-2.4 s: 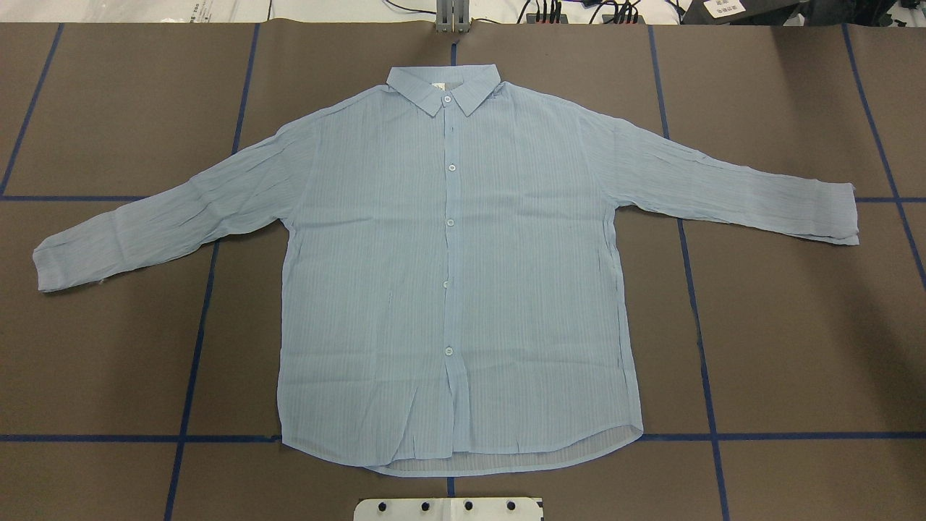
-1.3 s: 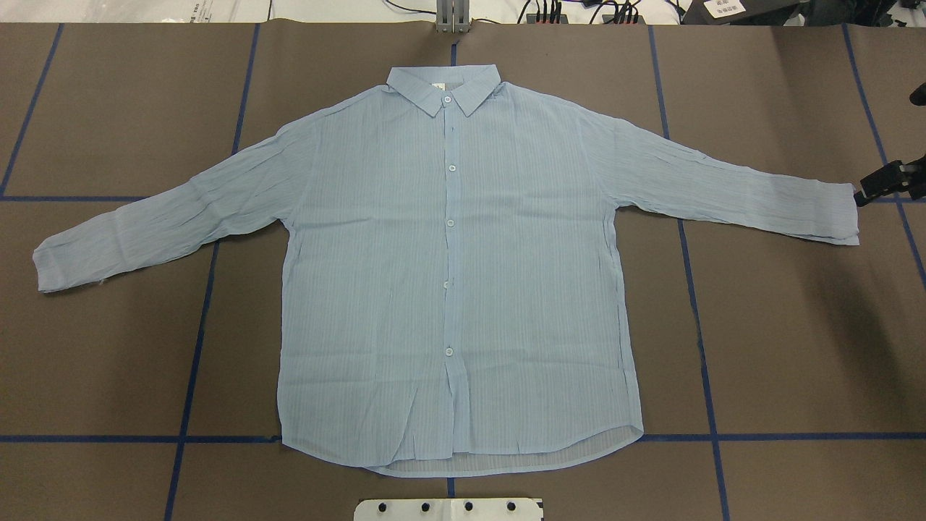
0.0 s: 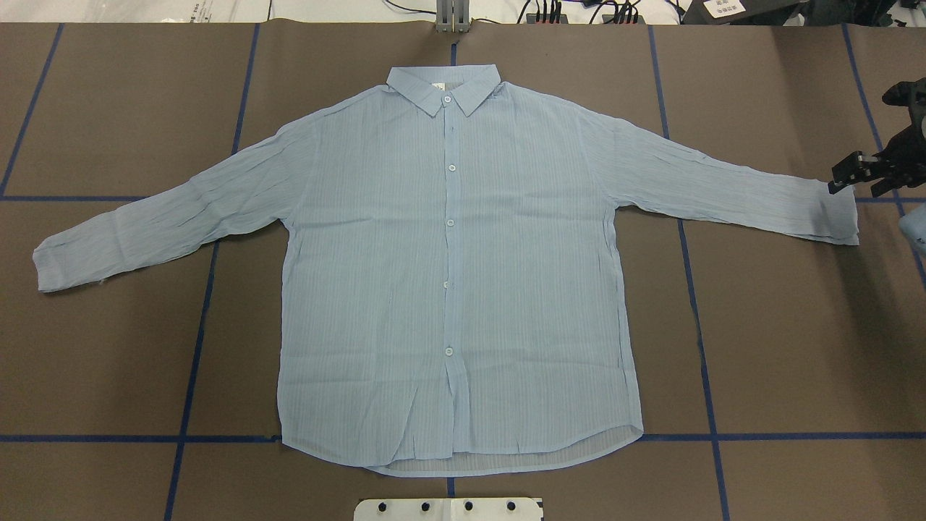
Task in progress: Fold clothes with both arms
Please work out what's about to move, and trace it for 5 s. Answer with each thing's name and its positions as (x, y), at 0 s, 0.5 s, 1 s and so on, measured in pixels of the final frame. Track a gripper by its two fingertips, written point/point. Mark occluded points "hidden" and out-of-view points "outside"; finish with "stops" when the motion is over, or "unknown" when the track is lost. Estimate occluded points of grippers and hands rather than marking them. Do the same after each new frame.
light blue button-up shirt: (453, 263) (453, 263) (453, 263) (453, 263) (452, 263) (446, 263) (434, 265) (426, 266) stops
robot's right gripper: (830, 190)/(871, 192) (829, 189)/(867, 192) (834, 194)/(863, 196) (846, 196)/(848, 196) (836, 184)/(836, 184) (729, 162)/(729, 162) (565, 154)/(565, 154) (445, 115)/(445, 116) (401, 118)/(401, 118) (370, 134)/(387, 147) (326, 122)/(371, 157)

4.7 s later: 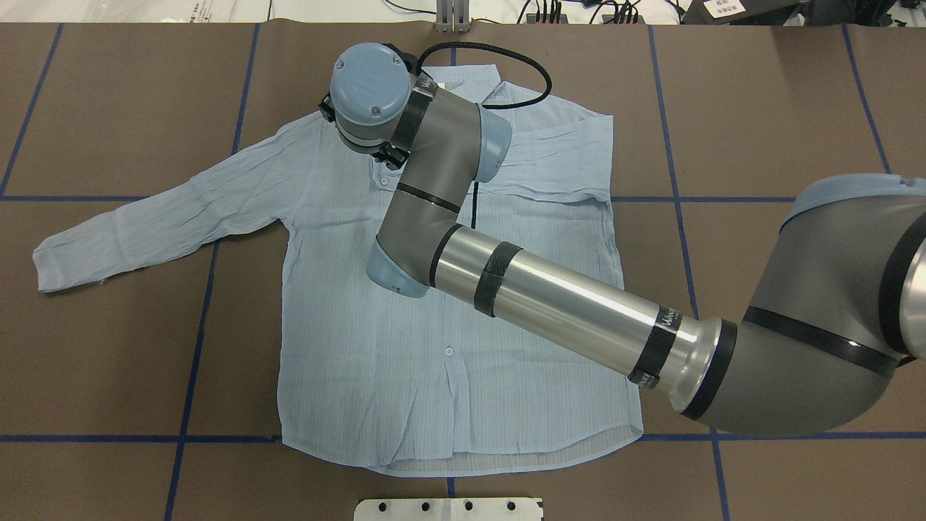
robot's left gripper: outside outside outside/(35, 212) (11, 233)/(57, 237) (11, 252)/(54, 257) (19, 249)/(59, 253) (21, 247)/(59, 252) (22, 250)/(56, 255) (37, 253)/(51, 254) (51, 246)/(51, 246) (124, 188)/(124, 188)
robot's right gripper: (346, 132)/(378, 156) (324, 120)/(369, 156) (338, 118)/(384, 156) (363, 112)/(409, 151) (370, 123)/(416, 161) (380, 132)/(425, 168) (382, 134)/(427, 170) (384, 137)/(428, 172) (382, 139)/(427, 175) (381, 139)/(426, 174) (450, 130)/(495, 165)

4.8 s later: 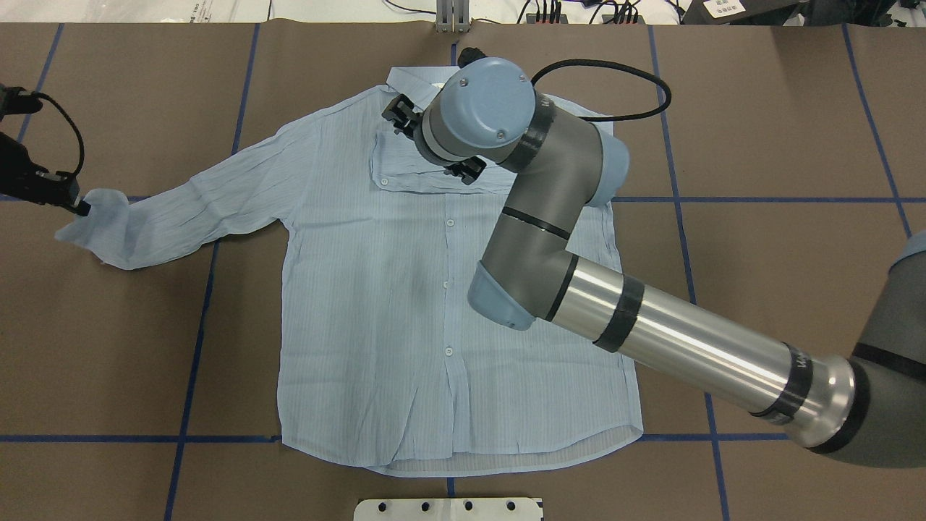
light blue button-up shirt: (425, 268) (442, 270) (453, 274) (455, 277) stops
robot's left gripper: (88, 211)/(89, 211) (237, 169)/(237, 169) (419, 187)/(420, 187) (494, 164)/(495, 164) (511, 144)/(511, 144) (527, 156)/(540, 147) (523, 167)/(563, 137) (472, 188)/(511, 161) (431, 201)/(470, 180) (424, 204)/(461, 182) (422, 204)/(459, 183)
robot's right gripper: (406, 131)/(451, 168) (549, 144)/(596, 172) (644, 188)/(692, 215) (697, 221)/(747, 248) (696, 222)/(745, 249) (696, 222)/(745, 248) (675, 244)/(724, 269) (619, 318)/(666, 347) (604, 400)/(648, 431) (614, 416)/(658, 444) (622, 416)/(655, 437)

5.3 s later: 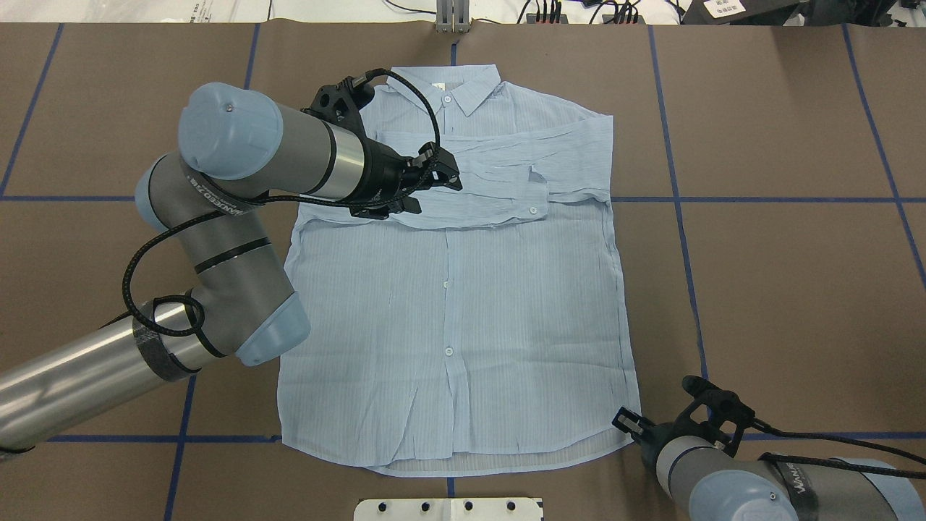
robot's left gripper: (421, 205)/(458, 183) (421, 205)/(458, 184) (404, 217)/(442, 196) (340, 314)/(380, 296) (273, 383)/(315, 368) (266, 409)/(305, 395) (269, 425)/(305, 414) (271, 439)/(305, 428) (285, 437)/(294, 434) (295, 441)/(295, 441) (291, 426)/(291, 426)
robot's right gripper: (625, 416)/(652, 433) (632, 418)/(643, 426) (637, 416)/(637, 416) (641, 404)/(641, 404) (640, 406)/(640, 406) (640, 407)/(641, 407) (641, 408)/(641, 408) (641, 409)/(641, 409) (641, 410)/(641, 410) (630, 408)/(630, 408) (633, 385)/(633, 385)

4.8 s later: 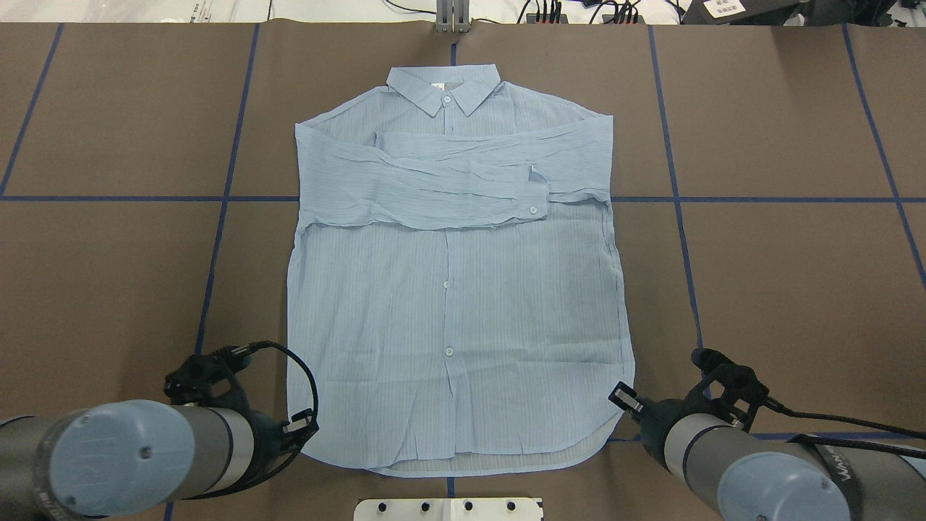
light blue button-up shirt: (456, 279) (458, 264) (461, 231) (455, 201) (454, 185) (453, 179) stops
robot's left gripper: (296, 439)/(296, 439) (299, 368)/(299, 368) (288, 272)/(289, 272) (290, 199)/(290, 199) (305, 143)/(305, 143) (301, 118)/(301, 118) (301, 116)/(302, 116) (302, 118)/(303, 118) (298, 114)/(298, 114) stops
robot's right gripper: (627, 399)/(627, 399) (650, 336)/(650, 336) (661, 286)/(661, 286) (635, 223)/(636, 223) (631, 159)/(631, 159) (616, 121)/(616, 121) (607, 118)/(607, 118) stops

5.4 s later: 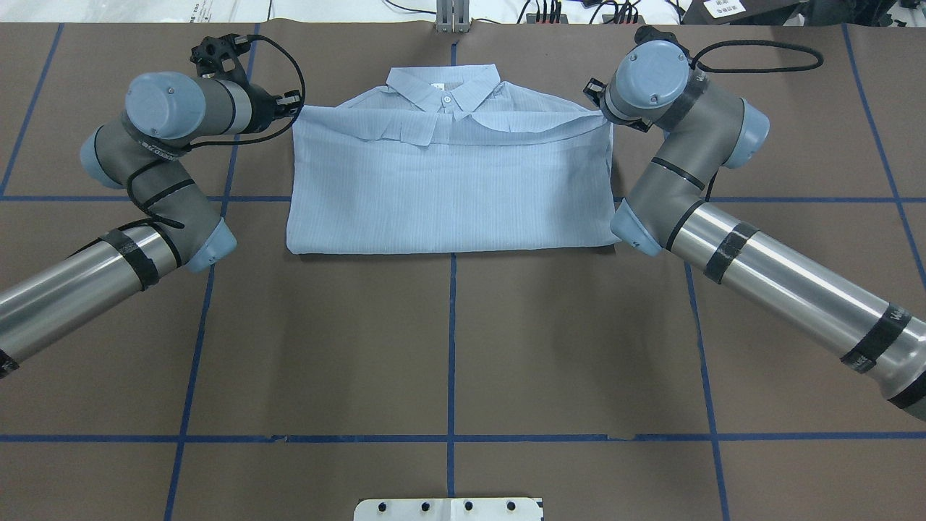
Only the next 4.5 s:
light blue button-up shirt: (451, 171) (451, 171) (451, 171) (451, 171) (451, 171) (451, 171) (452, 174) (469, 214) (504, 296) (532, 362)
robot's left gripper: (295, 110)/(295, 110) (290, 110)/(297, 108) (269, 96)/(295, 89) (264, 91)/(290, 84) (263, 91)/(289, 84) (262, 91)/(288, 84) (261, 89)/(286, 82) (266, 84)/(291, 76) (301, 115)/(324, 101) (316, 165)/(341, 145)
robot's right gripper: (610, 114)/(610, 114) (603, 109)/(613, 115) (585, 115)/(624, 142) (588, 186)/(627, 217) (595, 208)/(629, 237) (599, 220)/(627, 244) (605, 239)/(608, 241) (611, 290)/(611, 291) (614, 472)/(614, 472) outside

